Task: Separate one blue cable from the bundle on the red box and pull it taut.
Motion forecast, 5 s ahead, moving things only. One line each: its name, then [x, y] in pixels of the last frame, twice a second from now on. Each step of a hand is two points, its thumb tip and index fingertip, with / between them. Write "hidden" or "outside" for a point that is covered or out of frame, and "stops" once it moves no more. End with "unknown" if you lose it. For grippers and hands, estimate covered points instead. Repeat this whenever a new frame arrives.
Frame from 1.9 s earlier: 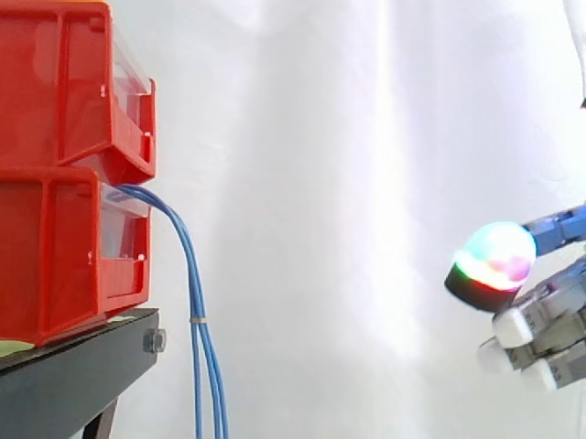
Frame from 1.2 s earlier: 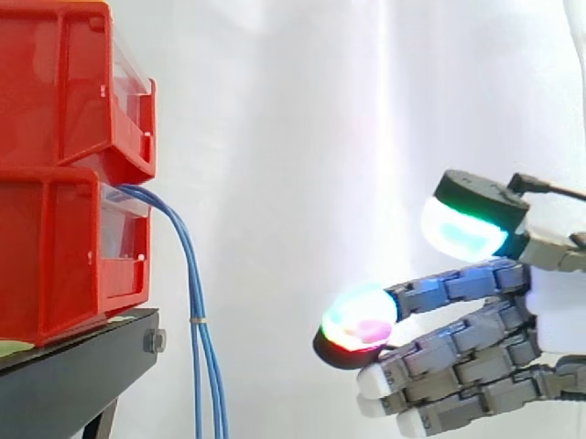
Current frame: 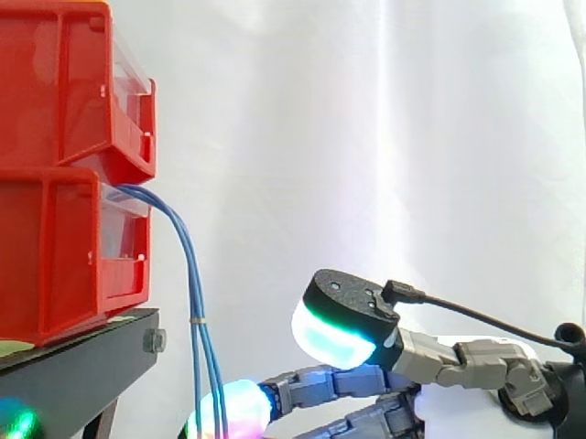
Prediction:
single blue cable: [196, 283] [194, 283] [197, 283] [203, 283] [223, 285] [247, 277] [268, 258] [272, 253] [264, 276] [265, 267] [271, 265]
blue cable bundle: [196, 283] [194, 283] [197, 283] [203, 283] [223, 285] [247, 277] [268, 258] [270, 253] [262, 276] [263, 267] [269, 265]
five-fingered robot hand: [322, 342]/[227, 412] [314, 374]/[217, 436] [281, 376]/[194, 437] [264, 368]/[193, 431] [276, 354]/[222, 395] [284, 300]/[242, 345] [283, 228]/[242, 283] [281, 213]/[237, 266] [297, 263]/[264, 333] [283, 253]/[251, 299] [296, 254]/[263, 300]

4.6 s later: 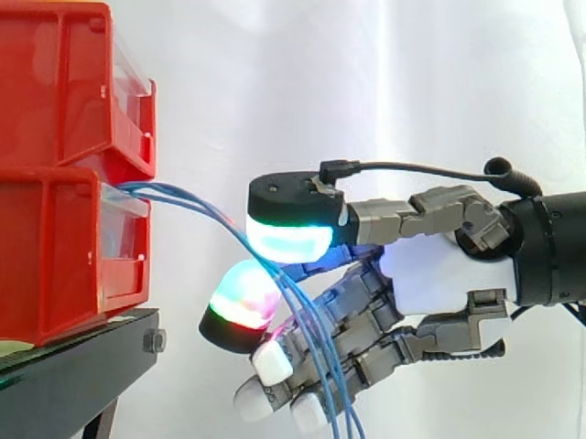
single blue cable: [266, 263] [272, 265] [284, 263] [290, 265] [298, 261] [308, 253] [319, 244] [327, 235] [330, 234] [331, 232] [333, 226]
blue cable bundle: [264, 263] [271, 265] [281, 262] [285, 266] [293, 263] [303, 256] [313, 249] [319, 241] [322, 241] [322, 241] [319, 236]
five-fingered robot hand: [279, 247]/[246, 286] [300, 256]/[267, 303] [316, 253]/[284, 305] [333, 283]/[289, 303] [348, 255]/[300, 302] [358, 254]/[317, 297] [369, 261]/[325, 287] [377, 250]/[331, 280] [367, 241]/[332, 277] [377, 251]/[332, 275] [393, 266]/[333, 271]

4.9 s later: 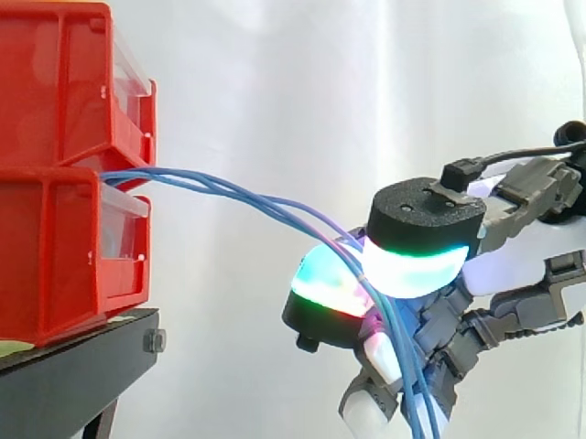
single blue cable: [332, 226] [333, 225] [335, 222] [337, 220] [338, 223] [339, 228] [339, 223] [350, 231] [367, 220] [373, 214] [367, 210]
blue cable bundle: [319, 236] [321, 234] [271, 253] [221, 272] [209, 275] [211, 275] [210, 275] [212, 275] [223, 272] stops
five-fingered robot hand: [401, 277]/[332, 271] [363, 220]/[336, 271] [354, 204]/[337, 265] [345, 187]/[338, 260] [345, 202]/[339, 256] [350, 208]/[339, 258] [353, 199]/[339, 257] [359, 215]/[343, 257] [378, 206]/[362, 245] [387, 200]/[369, 239] [381, 195]/[362, 235]

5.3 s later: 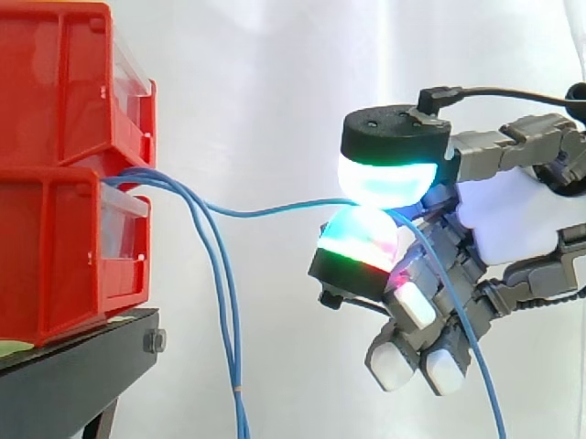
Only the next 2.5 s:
single blue cable: [365, 205] [373, 207] [381, 209] [385, 211] [381, 210] [366, 207]
robot's hand: [402, 262] [402, 262] [407, 260] [424, 261] [426, 260] [429, 259]

